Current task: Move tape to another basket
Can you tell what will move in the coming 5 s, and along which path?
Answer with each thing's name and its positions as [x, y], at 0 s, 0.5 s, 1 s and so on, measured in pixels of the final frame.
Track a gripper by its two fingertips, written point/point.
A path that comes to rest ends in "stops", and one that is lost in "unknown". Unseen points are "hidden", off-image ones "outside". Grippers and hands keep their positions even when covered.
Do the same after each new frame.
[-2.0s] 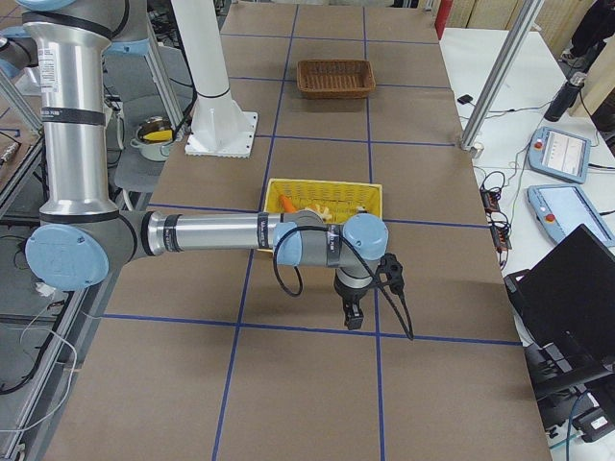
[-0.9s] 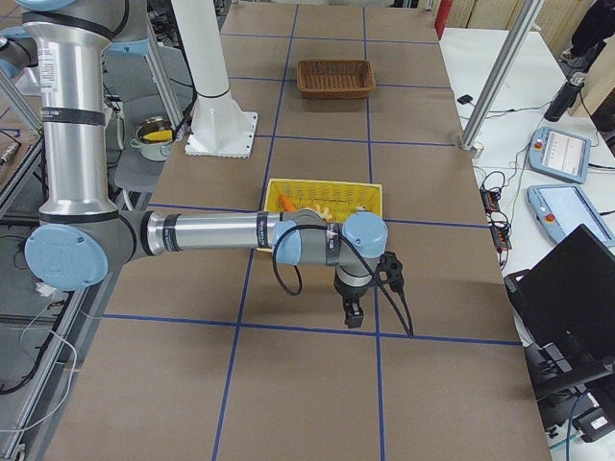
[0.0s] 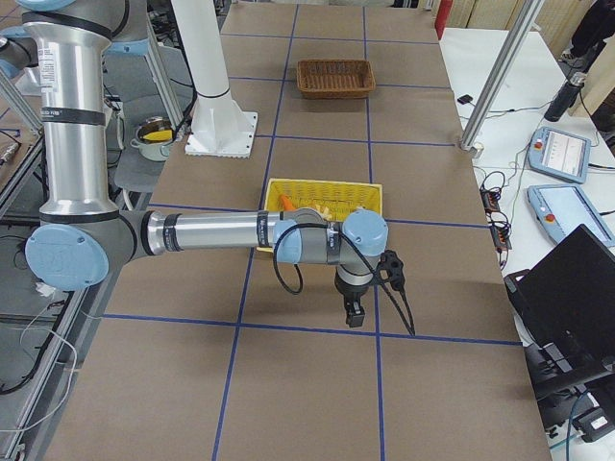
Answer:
yellow tape roll: hidden hidden [348, 236] [348, 236] [348, 236] [348, 236] [348, 236] [348, 236] [348, 236] [348, 236] [356, 215]
robot's right gripper: [342, 287]/[350, 320] [348, 274]/[358, 306] [356, 255]/[369, 284] [363, 241]/[378, 269] [375, 212]/[392, 236] [362, 205]/[379, 226] [355, 215]/[370, 236] [351, 225]/[363, 240] [350, 231]/[362, 246] [350, 236]/[360, 249] [355, 239]/[359, 243]

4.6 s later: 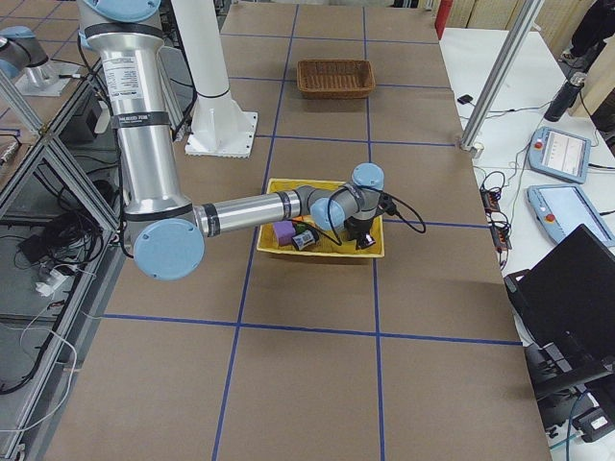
yellow tape roll: [348, 236] [357, 211] [366, 186] [368, 154] [362, 112] [352, 88] [341, 72] [329, 55] [324, 54] stops
robot's left gripper: outside outside outside outside/[362, 1] [371, 10]/[373, 9] [370, 19]/[377, 6] [357, 40]/[364, 19] [338, 48]/[346, 24] [327, 52]/[335, 28] [323, 52]/[331, 28] [320, 54]/[328, 30]
robot's right gripper: [350, 238]/[359, 249] [356, 236]/[360, 241] [367, 203]/[371, 208] [375, 158]/[377, 163] [365, 126]/[366, 132] [348, 101]/[348, 108] [335, 79]/[335, 86] [328, 68]/[328, 74] [324, 68]/[324, 74] [320, 69]/[320, 75] [316, 68]/[316, 74]

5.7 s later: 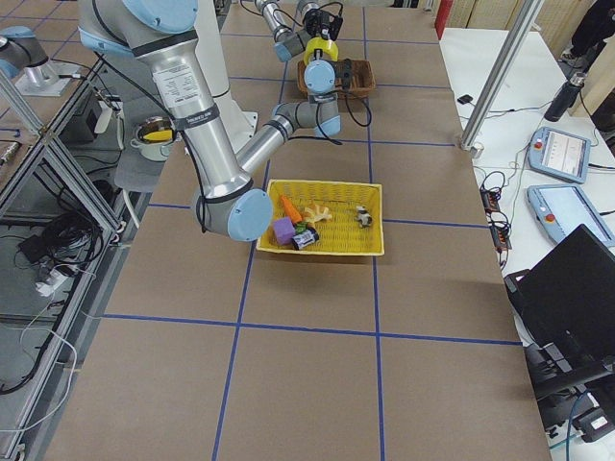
yellow tape roll: [321, 54] [315, 52] [331, 51] [350, 50] [355, 52] [348, 58] [341, 63] [336, 72] [332, 81] stops
robot's left gripper: [320, 50]/[324, 37] [319, 45]/[321, 38] [325, 46]/[327, 40] [354, 50]/[356, 46] [364, 41]/[365, 39] [356, 42]/[356, 42] [342, 65]/[342, 66] [336, 69]/[337, 73] [337, 53]/[336, 62] [340, 22]/[336, 32] outside/[340, 2]
robot's right gripper: [317, 62]/[317, 80] [319, 58]/[318, 85] [324, 74]/[323, 102] [369, 115]/[372, 144] [405, 176]/[416, 204] [394, 227]/[408, 254] [373, 256]/[386, 284] [358, 260]/[370, 288] [353, 266]/[364, 295] [356, 267]/[366, 298] [352, 279]/[360, 311]

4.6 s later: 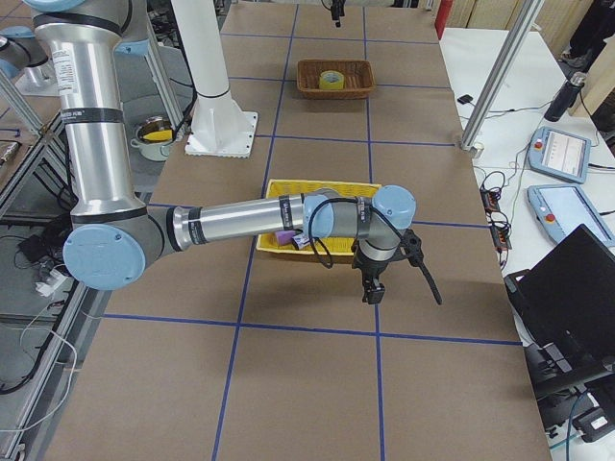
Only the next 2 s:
robot's left gripper: [340, 17]/[337, 27] outside outside stops
robot's right gripper: [356, 268]/[366, 299] [352, 280]/[360, 312] stops

